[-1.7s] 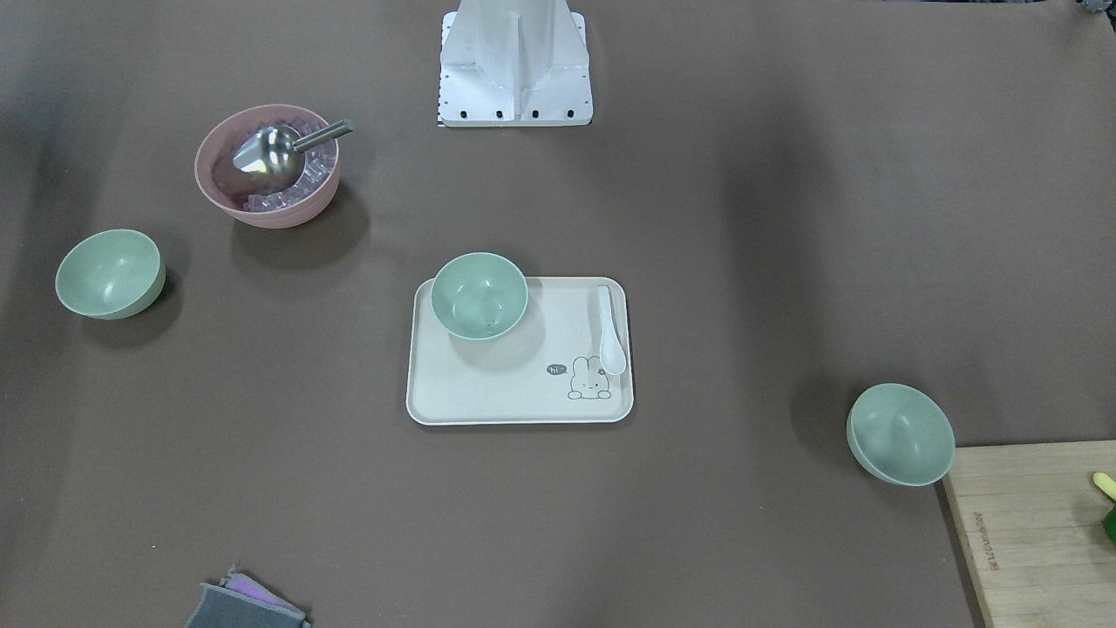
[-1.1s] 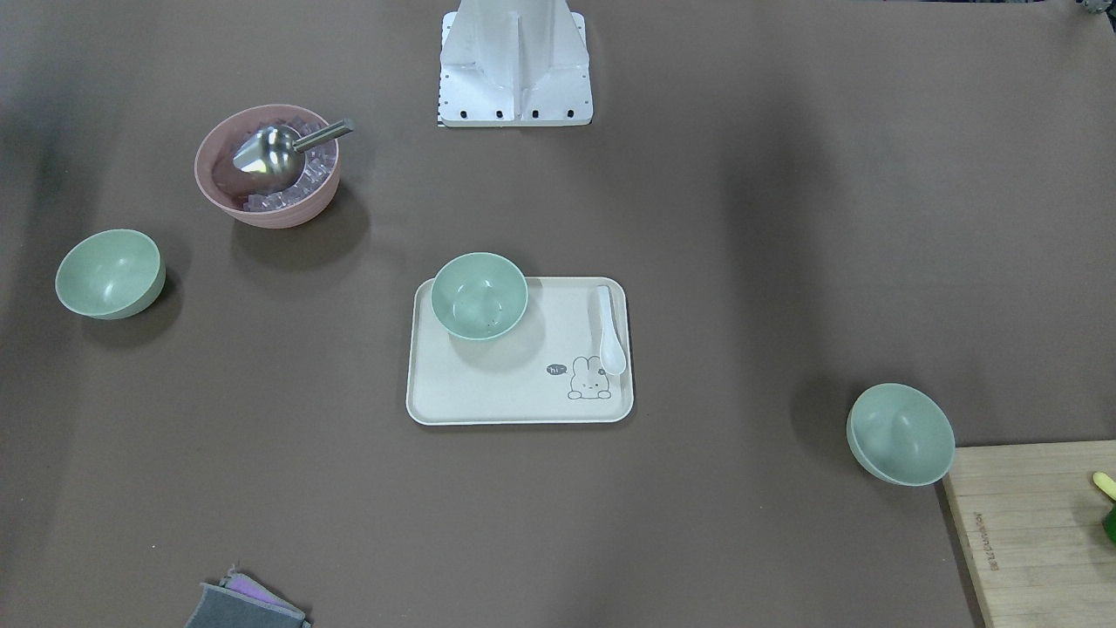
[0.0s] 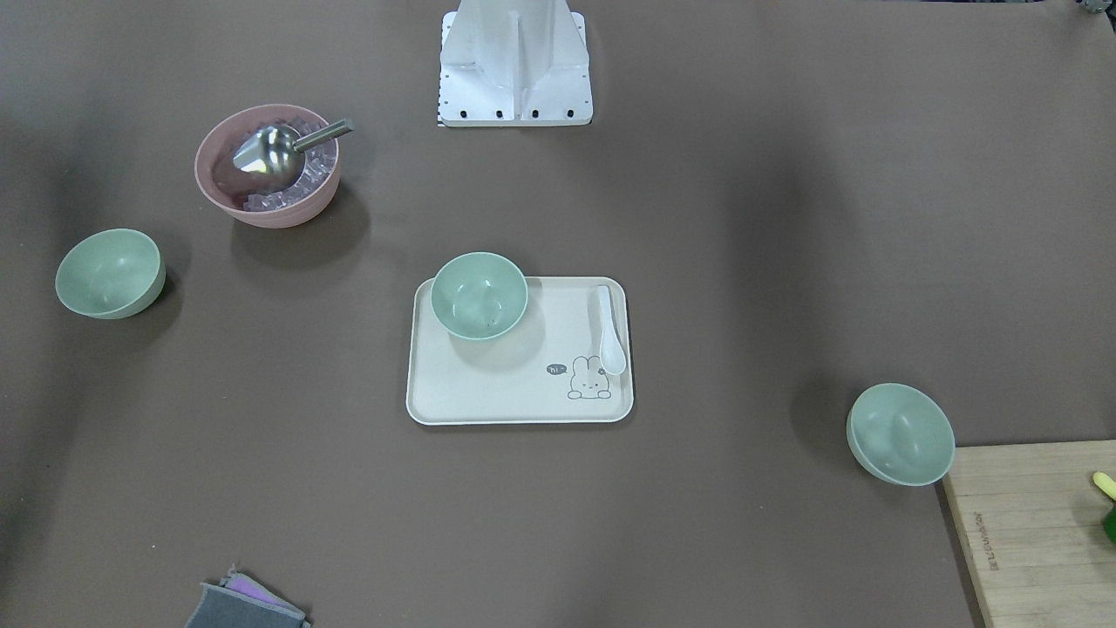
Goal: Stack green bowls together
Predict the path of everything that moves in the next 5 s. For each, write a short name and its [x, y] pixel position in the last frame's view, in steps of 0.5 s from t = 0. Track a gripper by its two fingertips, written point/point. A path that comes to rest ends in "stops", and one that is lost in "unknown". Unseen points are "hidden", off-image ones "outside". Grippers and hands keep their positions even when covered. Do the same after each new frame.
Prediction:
robot's left gripper: outside outside/[1077, 270] [1023, 371]/[965, 353] [957, 410]/[901, 404] [938, 422]/[890, 417] [931, 427]/[901, 424] [925, 431]/[910, 430] stops
robot's right gripper: outside outside outside [19, 322]/outside [24, 323]/outside stops

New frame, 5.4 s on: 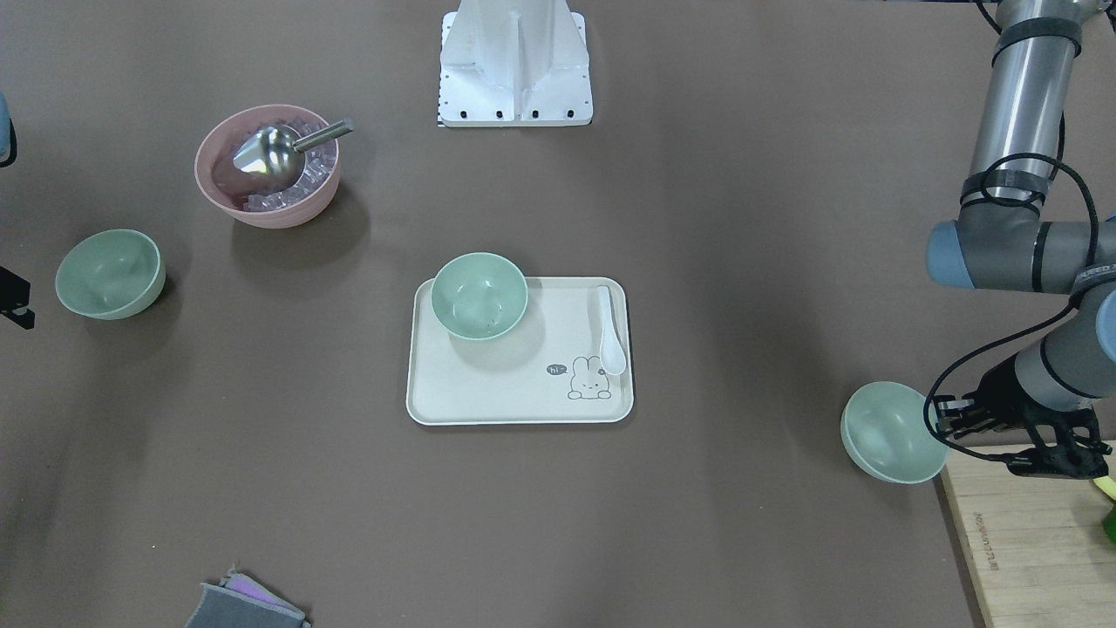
green bowl: [895, 433] [889, 432] [883, 431] [811, 409] [727, 383] [644, 357] [564, 333] [486, 308] [480, 292] stops
robot's left gripper: [925, 437]/[912, 436] [920, 436]/[909, 435] [912, 435]/[909, 435] [886, 431]/[883, 431] [790, 393]/[787, 394] [669, 343]/[666, 344] [577, 313]/[574, 314] [533, 294]/[530, 294] [526, 273]/[523, 274] stops

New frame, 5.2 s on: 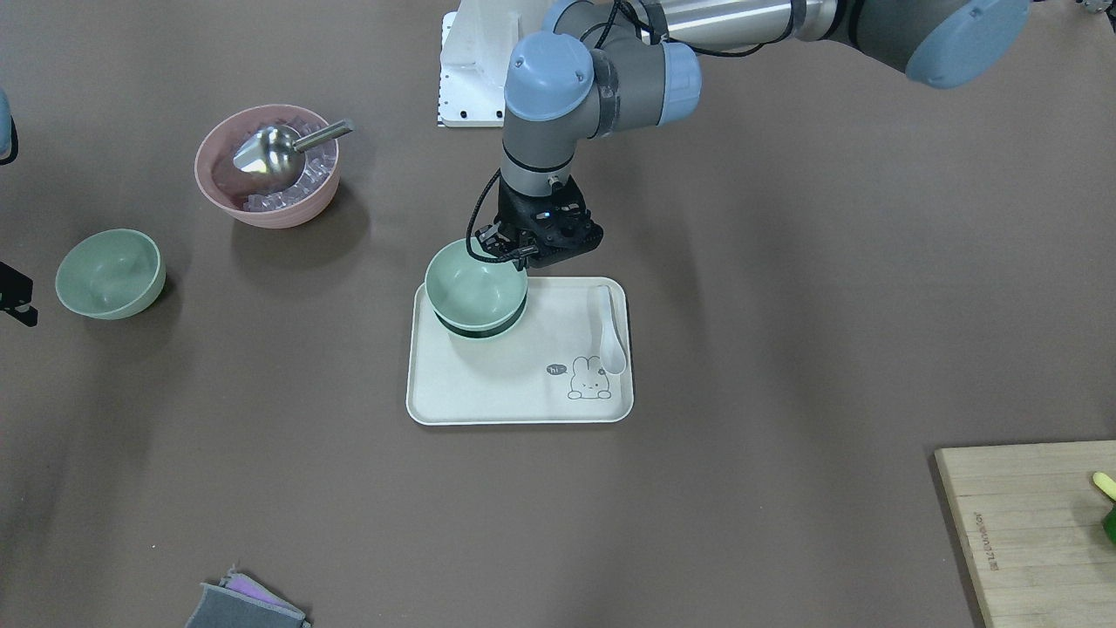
robot's left gripper: [519, 270]/[516, 271] [519, 273]/[516, 274] [516, 279]/[513, 279] [514, 279]/[512, 280] [516, 277]/[509, 279] [548, 261]/[493, 273] [667, 250]/[606, 253] [811, 261]/[748, 257] [868, 263]/[804, 258] stops
robot's right gripper: [31, 320]/outside [32, 320]/outside [32, 320]/outside [31, 320]/outside [31, 321]/outside [31, 321]/outside [33, 310]/outside [54, 282]/outside [80, 273]/[12, 279] [72, 276]/[35, 279] [60, 277]/[58, 277]

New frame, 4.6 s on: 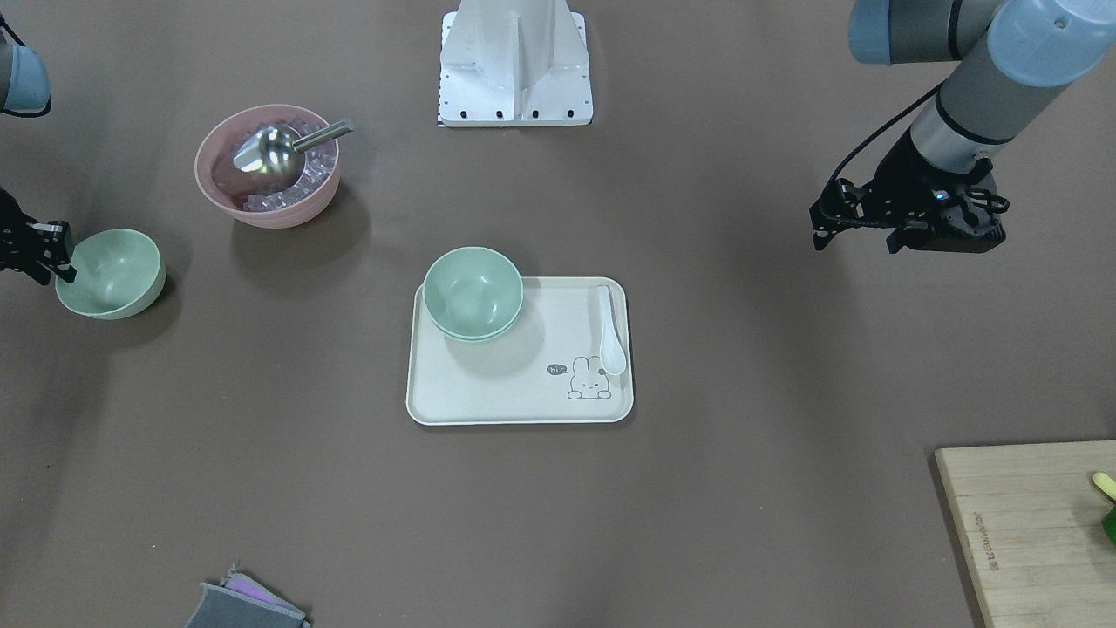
green bowl: [110, 274] [111, 272] [128, 291] [166, 320] [245, 329] [345, 307] [415, 284] [445, 275] [462, 273] stops
robot's left gripper: [869, 262]/[805, 258] [867, 262]/[804, 257] [898, 266]/[833, 259] [1041, 266]/[970, 253] outside/[1095, 218] outside/[1111, 212] stops
robot's right gripper: [70, 276]/[40, 279] [61, 277]/[59, 277] [82, 298]/[79, 299] [113, 332]/[110, 332] [184, 339]/[181, 339] [303, 310]/[300, 309] [374, 286]/[372, 286] [405, 276]/[402, 276] [413, 277]/[411, 277] stops

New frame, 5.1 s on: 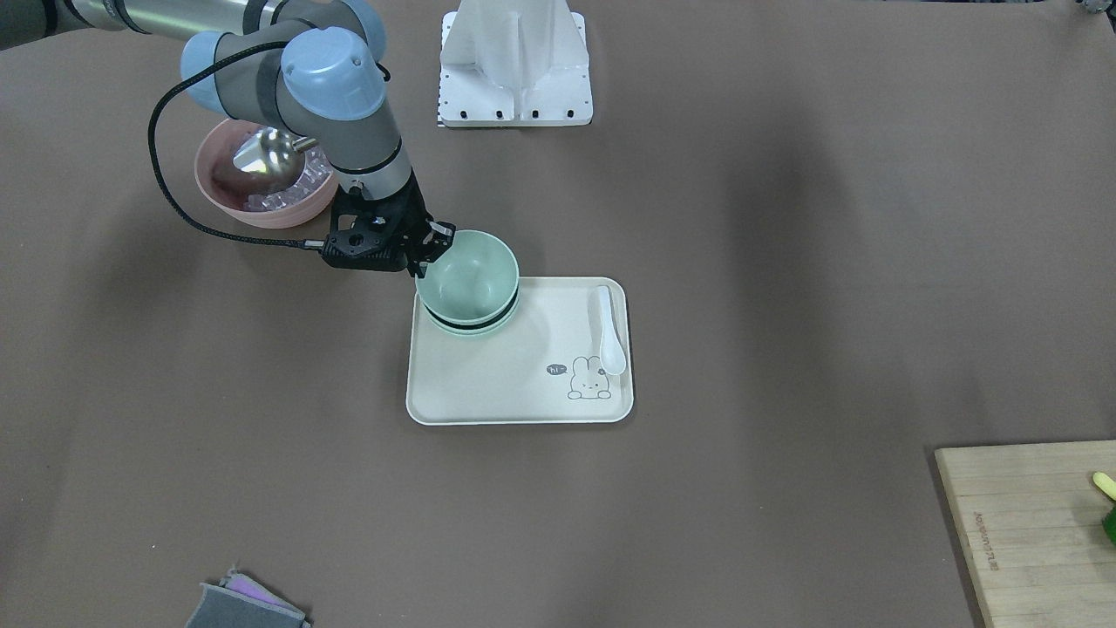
robot's right gripper: [417, 282]/[415, 282] [420, 283]/[417, 283] [419, 286]/[416, 286] [419, 288]/[417, 287] [422, 290]/[419, 290] [422, 289]/[419, 289] [421, 290]/[419, 289] [421, 291]/[418, 291] [429, 295]/[403, 295] [439, 297]/[376, 296] [375, 328]/[305, 328]

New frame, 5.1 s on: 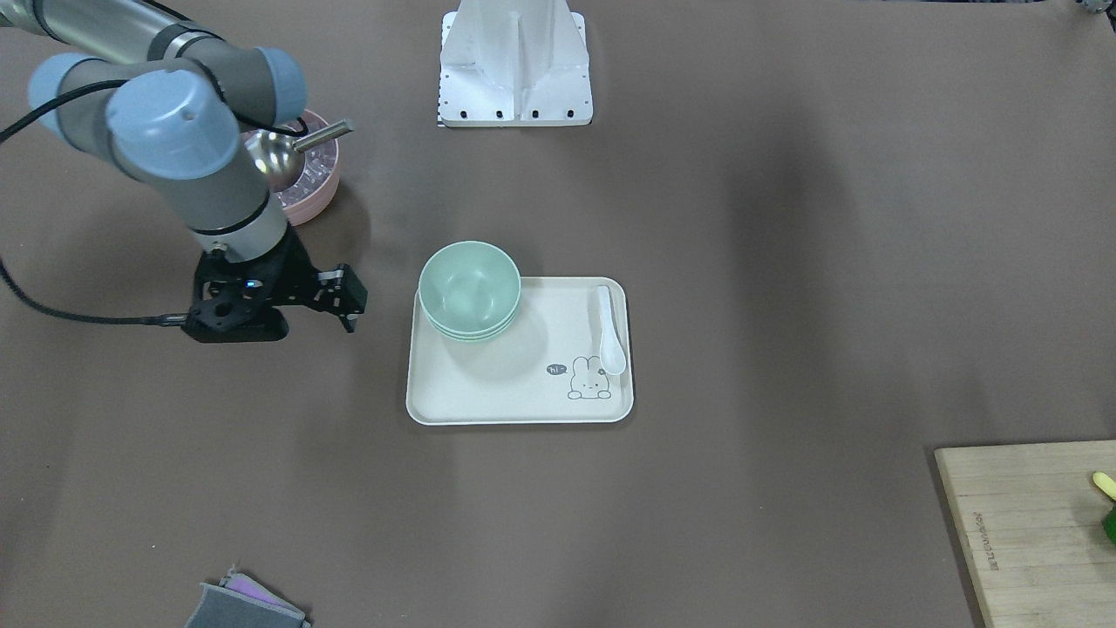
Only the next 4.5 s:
robot's right gripper: [350, 334]/[279, 334] [146, 349]/[65, 354] outside outside outside outside outside stops

